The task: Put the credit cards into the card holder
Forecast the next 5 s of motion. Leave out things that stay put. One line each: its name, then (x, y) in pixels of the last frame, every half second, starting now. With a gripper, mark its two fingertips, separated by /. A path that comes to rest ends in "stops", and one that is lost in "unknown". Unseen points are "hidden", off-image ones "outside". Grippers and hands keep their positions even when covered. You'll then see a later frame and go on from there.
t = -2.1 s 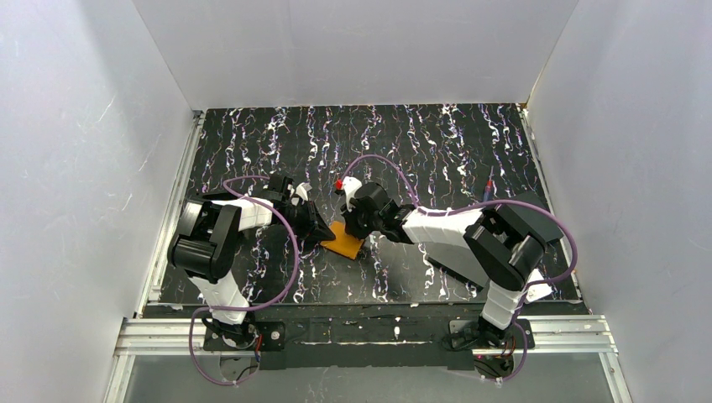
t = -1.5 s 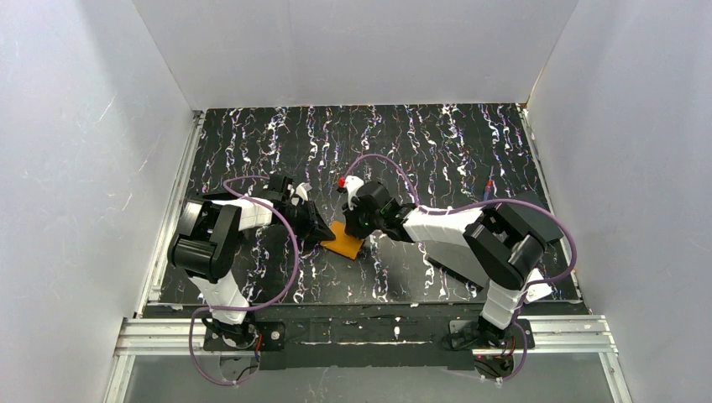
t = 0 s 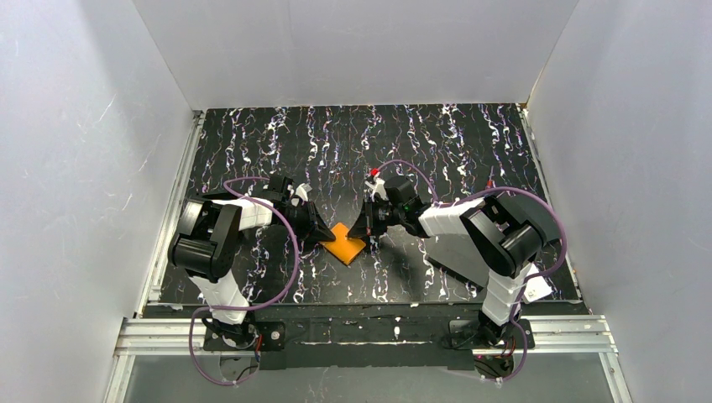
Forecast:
robot's left gripper: (334, 240)/(335, 239) (335, 239)/(335, 239) (335, 240)/(336, 240) (336, 227)/(338, 226) (342, 253)/(343, 253) stops

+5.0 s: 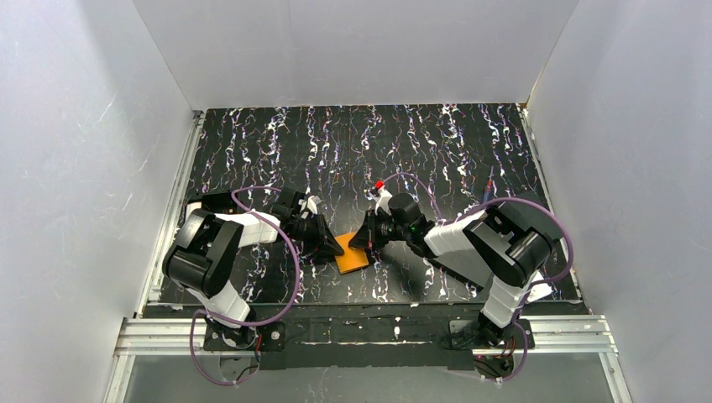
orange card holder: (350, 253) (350, 253) (350, 253) (349, 253) (349, 254) (347, 256) (339, 258) (342, 259) (367, 259) stops
robot's left gripper: (343, 253)/(343, 253) (343, 253)/(343, 252) (342, 252)/(342, 252) (339, 252)/(339, 252) (337, 252)/(337, 252) (335, 250)/(336, 250) (327, 243)/(327, 243) (313, 235)/(315, 234) (320, 251)/(330, 247) (332, 262)/(343, 258) (329, 263)/(340, 259)
robot's right gripper: (352, 244)/(352, 244) (353, 243)/(353, 243) (352, 244)/(352, 244) (349, 244)/(349, 244) (354, 246)/(354, 246) (350, 245)/(350, 245) (331, 247)/(331, 247) (346, 254)/(371, 244) (363, 249)/(389, 242) (379, 262)/(397, 263) (371, 254)/(390, 260)

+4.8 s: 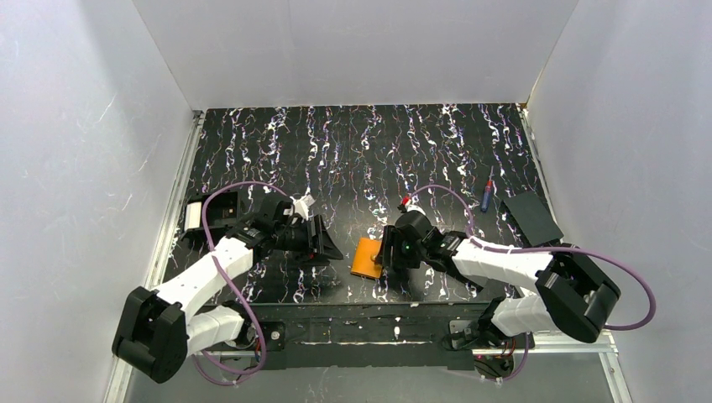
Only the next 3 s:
orange card holder: (368, 258) (364, 256) (367, 240) (403, 203) (454, 176) (482, 161) (482, 161)
robot's left gripper: (331, 261)/(342, 257) (328, 263)/(339, 259) (314, 252)/(328, 250) (311, 255)/(324, 252) (306, 243)/(321, 242) (304, 229)/(320, 228) (266, 174)/(287, 185)
robot's right gripper: (376, 260)/(395, 262) (368, 253)/(388, 258) (363, 237)/(380, 240) (425, 168)/(438, 174) (475, 154)/(492, 163) (477, 120)/(505, 133) (497, 93)/(532, 103)

